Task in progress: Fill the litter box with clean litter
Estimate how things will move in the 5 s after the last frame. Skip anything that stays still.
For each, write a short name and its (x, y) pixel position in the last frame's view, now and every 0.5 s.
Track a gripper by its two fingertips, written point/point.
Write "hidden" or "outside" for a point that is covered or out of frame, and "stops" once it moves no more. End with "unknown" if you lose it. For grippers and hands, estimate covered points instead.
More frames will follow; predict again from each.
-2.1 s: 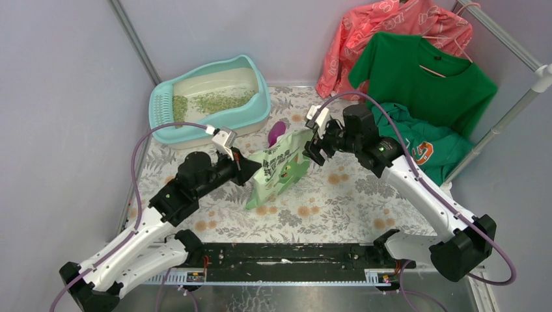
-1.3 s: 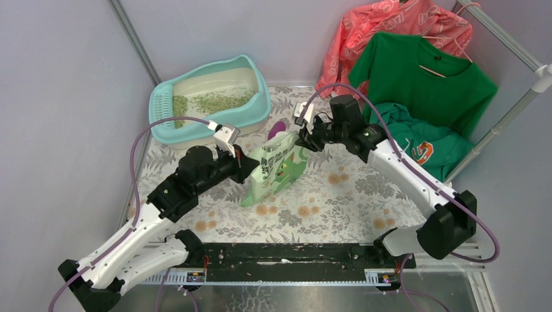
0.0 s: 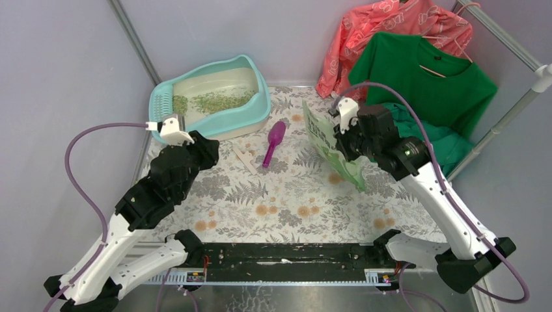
light green litter bag: (333, 147) (317, 174) (308, 186) (307, 189) stops
robot's left gripper: (211, 143)/(218, 141) (218, 150)/(224, 149) (218, 151)/(223, 150) (220, 152)/(225, 151) (222, 156)/(227, 156) (222, 158)/(227, 157) (223, 159)/(228, 159) (223, 159)/(228, 159) (224, 160)/(229, 159) (241, 171)/(247, 170) (280, 202)/(286, 203)
robot's right gripper: (336, 145)/(336, 145) (289, 223)/(301, 203) (299, 164)/(324, 157) (303, 175)/(316, 173) (300, 176)/(315, 173) (300, 166)/(312, 163) (300, 158)/(312, 156) (295, 164)/(305, 161) (312, 166)/(323, 164) (329, 198)/(339, 198) (320, 210)/(328, 209)

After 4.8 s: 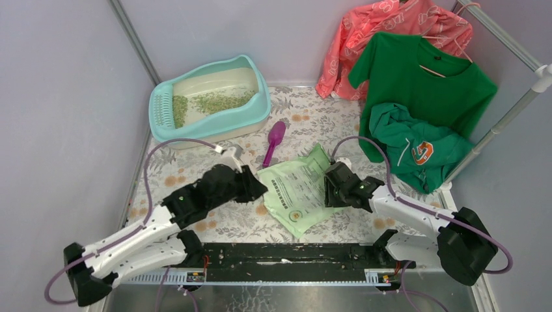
robot's left gripper: (262, 189)/(267, 189) (294, 216)/(300, 217) (294, 221)/(299, 222) (287, 224)/(292, 224) (289, 206)/(295, 206) (246, 166)/(253, 165) (248, 173)/(254, 171) (247, 171)/(253, 169) (247, 171)/(254, 169) (247, 171)/(254, 170) (257, 168)/(265, 166)
robot's right gripper: (325, 202)/(334, 201) (320, 214)/(329, 213) (322, 203)/(333, 203) (321, 204)/(331, 203) (308, 215)/(316, 214) (305, 218)/(317, 216) (299, 241)/(314, 235) (279, 241)/(293, 229) (287, 233)/(301, 220) (307, 214)/(314, 209) (315, 212)/(325, 207)

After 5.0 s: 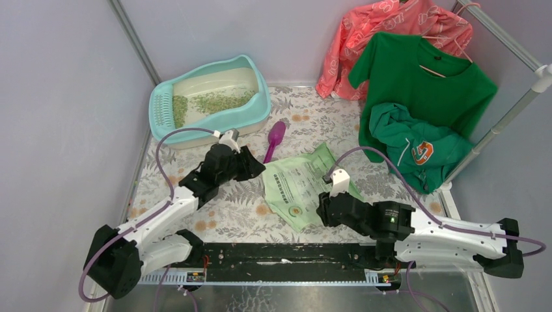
light green litter bag: (310, 187) (310, 188) (310, 188) (310, 188) (311, 191) (309, 195) stops
robot's left gripper: (257, 168)/(265, 166) (255, 165)/(264, 162) (263, 160)/(272, 159) (274, 169)/(275, 169) (273, 179)/(273, 179) (272, 184)/(272, 184) (272, 186)/(272, 186) (266, 199)/(266, 199) (269, 199)/(269, 199) (269, 197)/(269, 197) (270, 193)/(270, 193)
robot's right gripper: (316, 211)/(324, 207) (309, 221)/(327, 211) (310, 222)/(330, 211) (308, 223)/(328, 212) (310, 226)/(330, 223) (314, 225)/(329, 232) (311, 226)/(317, 231) (324, 226)/(324, 226) (327, 225)/(328, 226) (318, 211)/(329, 209) (304, 204)/(310, 200)

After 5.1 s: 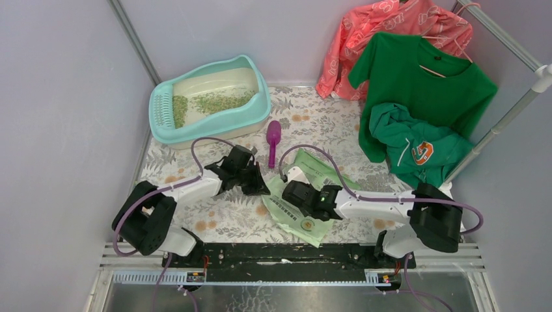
robot's left gripper: (270, 191)/(270, 191) (270, 182)/(270, 182) (267, 187)/(267, 187) (264, 188)/(264, 188) (265, 189)/(265, 189) (265, 190)/(265, 190) (264, 192)/(264, 192) (265, 193)/(265, 193) (260, 173)/(263, 169) (254, 174)/(257, 172) (275, 187)/(277, 186)
robot's right gripper: (304, 204)/(310, 200) (295, 208)/(300, 203) (277, 199)/(285, 193) (296, 208)/(303, 203) (292, 222)/(301, 212) (284, 224)/(295, 211) (274, 232)/(283, 218) (281, 220)/(288, 212) (292, 206)/(292, 206) (292, 214)/(292, 214) (290, 217)/(290, 217)

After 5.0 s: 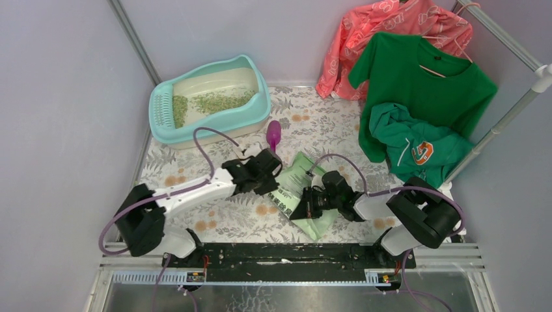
robot's left gripper: (273, 187)/(275, 186) (280, 189)/(280, 189) (278, 193)/(278, 193) (282, 195)/(282, 195) (284, 204)/(284, 204) (287, 203)/(287, 203) (285, 197)/(285, 197) (288, 197)/(288, 197) (289, 196)/(289, 196) (289, 196)/(289, 196) (276, 192)/(276, 192)
robot's right gripper: (290, 217)/(290, 217) (289, 217)/(289, 217) (291, 217)/(291, 217) (292, 217)/(292, 217) (291, 217)/(292, 217) (298, 209)/(299, 209) (294, 211)/(295, 212) (294, 211)/(300, 212) (304, 213)/(307, 211) (307, 219)/(310, 219) (308, 220)/(311, 220)

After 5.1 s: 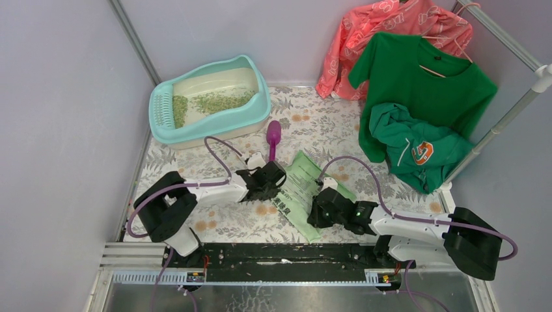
robot's left gripper: (273, 191)/(273, 191) (273, 190)/(273, 190) (272, 188)/(272, 188) (265, 180)/(265, 180) (265, 184)/(265, 184) (283, 196)/(283, 196) (269, 185)/(269, 185) (251, 172)/(251, 172) (238, 161)/(243, 158) (240, 157)/(249, 152) (233, 155)/(241, 150)
robot's right gripper: (308, 220)/(310, 220) (302, 211)/(306, 209) (296, 220)/(302, 218) (304, 223)/(309, 222) (303, 224)/(308, 223) (302, 224)/(308, 223) (303, 224)/(308, 223) (302, 224)/(308, 223) (302, 224)/(308, 223) (303, 224)/(311, 223) (277, 205)/(286, 201)

